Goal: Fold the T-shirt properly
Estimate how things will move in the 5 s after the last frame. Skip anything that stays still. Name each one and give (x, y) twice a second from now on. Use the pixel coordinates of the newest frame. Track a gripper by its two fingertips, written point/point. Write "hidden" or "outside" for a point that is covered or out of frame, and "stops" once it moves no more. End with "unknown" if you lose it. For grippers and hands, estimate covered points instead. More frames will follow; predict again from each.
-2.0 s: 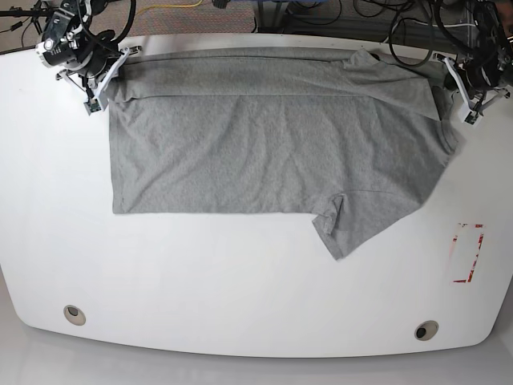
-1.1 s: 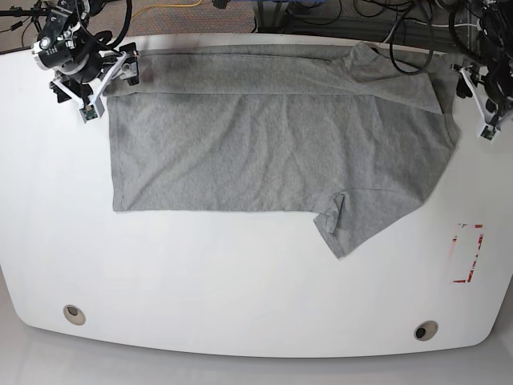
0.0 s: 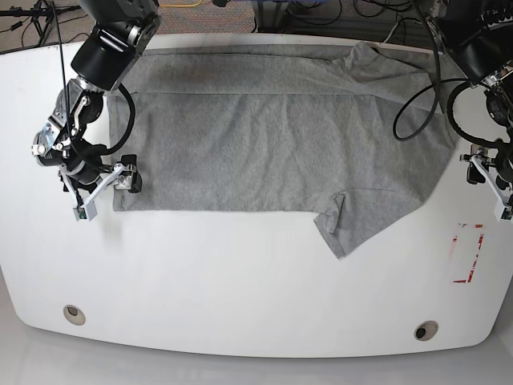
grey T-shirt: (285, 135) (285, 135) (285, 135) (285, 135) (285, 135) (285, 135) (285, 135) (284, 136) (283, 142) (281, 134) (283, 119)
robot's left gripper: (495, 192)/(471, 187) (485, 191)/(461, 187) (481, 196)/(458, 192) (452, 203)/(424, 201) (430, 212)/(405, 214) (405, 215)/(385, 215) (393, 209)/(392, 209) (395, 208)/(395, 208) (405, 229)/(405, 229) (415, 214)/(415, 214) (426, 175)/(426, 175)
robot's right gripper: (135, 191)/(100, 190) (153, 205)/(121, 202) (151, 205)/(138, 205) (146, 203)/(145, 203) (147, 203)/(146, 202) (147, 202)/(146, 202) (146, 202)/(145, 202) (140, 201)/(139, 201) (127, 210)/(126, 211) (118, 190)/(117, 190) (119, 156)/(118, 156)

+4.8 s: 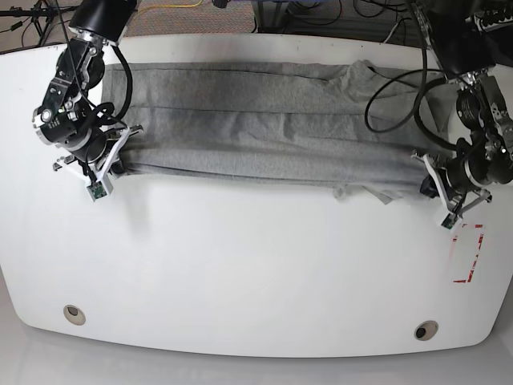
grey T-shirt: (281, 126) (286, 107) (286, 107) (287, 106) (287, 105) (284, 127) (276, 155) (274, 160) stops
robot's left gripper: (423, 195)/(423, 195) (427, 148)/(427, 148) (437, 135)/(416, 122) (448, 166)/(416, 146) (436, 113)/(418, 103) (419, 136)/(403, 126) (416, 165)/(400, 157) (418, 170)/(393, 157) stops
robot's right gripper: (118, 172)/(117, 172) (122, 137)/(121, 138) (138, 113)/(109, 124) (149, 133)/(122, 142) (150, 111)/(147, 112) (150, 131)/(148, 132) (136, 158)/(134, 159) (116, 171)/(90, 174) (96, 154)/(73, 146) (103, 157)/(84, 147) (132, 164)/(113, 156)

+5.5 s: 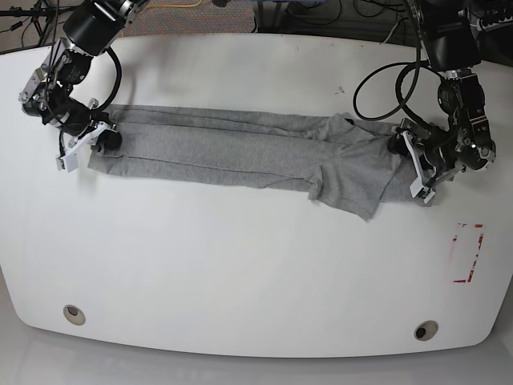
grey T-shirt: (271, 155) (287, 157) (302, 158) (312, 159) (313, 158) (311, 155) (309, 153) stops
robot's right gripper: (114, 148)/(112, 148) (125, 166)/(122, 166) (189, 166)/(186, 167) (227, 165)/(224, 166) (258, 150)/(237, 165) (262, 157)/(227, 180) (282, 114)/(253, 145) (294, 116)/(267, 148) (289, 117)/(280, 128) (276, 126)/(262, 139) (277, 116)/(252, 140)

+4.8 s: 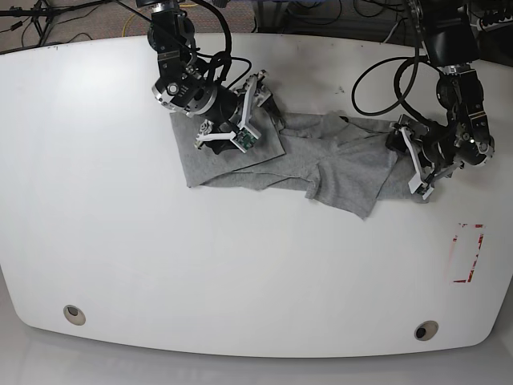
robot's right gripper: (277, 121)/(252, 145) (276, 116)/(252, 139) (265, 127)/(263, 129) (259, 147)/(257, 149) (249, 177)/(246, 179) (236, 192)/(234, 194) (226, 198)/(223, 200) (253, 182)/(250, 184) (283, 170)/(256, 194) (242, 162)/(225, 176) (196, 168)/(193, 169)

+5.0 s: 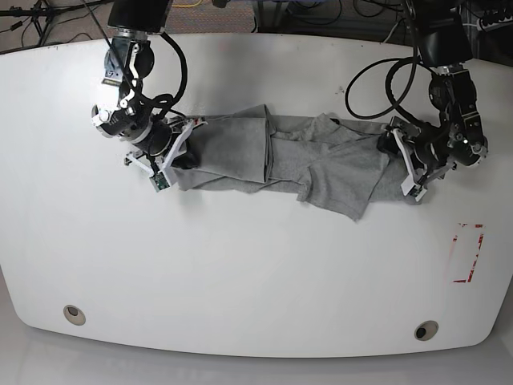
grey T-shirt: (302, 158) (303, 160) (303, 160) (303, 160) (303, 160) (303, 161) (302, 163) (297, 166) (273, 165) (257, 162) (253, 160)
robot's left gripper: (405, 166)/(380, 153) (402, 173)/(377, 162) (437, 190)/(407, 184) (449, 174)/(421, 176) (425, 174)/(399, 175) (403, 170)/(392, 170) (405, 181)/(403, 180) (383, 199)/(381, 198) (315, 193)/(313, 191) (258, 183)/(256, 180) (232, 180)/(230, 178)
robot's right gripper: (196, 167)/(193, 168) (201, 165)/(198, 166) (201, 162)/(199, 163) (201, 162)/(199, 163) (201, 161)/(199, 162) (202, 160)/(199, 161) (202, 160)/(200, 160) (203, 158)/(201, 159) (203, 157)/(201, 158) (210, 156)/(207, 157) (212, 156)/(209, 157)

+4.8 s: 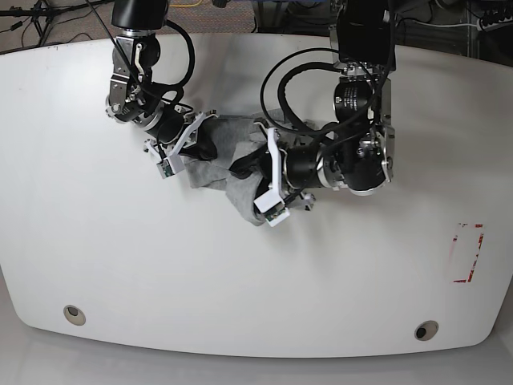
grey T-shirt: (253, 160) (252, 160) (252, 158) (252, 156) (250, 153) (245, 154) (243, 152) stops
robot's left gripper: (233, 181)/(231, 178) (234, 183)/(231, 180) (223, 194)/(218, 186) (217, 216)/(199, 185) (287, 240)/(264, 215) (355, 209)/(332, 186) (384, 193)/(360, 174) (393, 182)/(369, 164) (387, 180)/(364, 161) stops
robot's right gripper: (212, 156)/(209, 157) (212, 156)/(209, 156) (211, 157)/(209, 158) (211, 157)/(209, 158) (205, 153)/(202, 154) (187, 174)/(159, 186) (207, 180)/(169, 195) (231, 162)/(195, 182) (223, 189)/(200, 202) (225, 180)/(220, 183) (175, 177)/(170, 179)

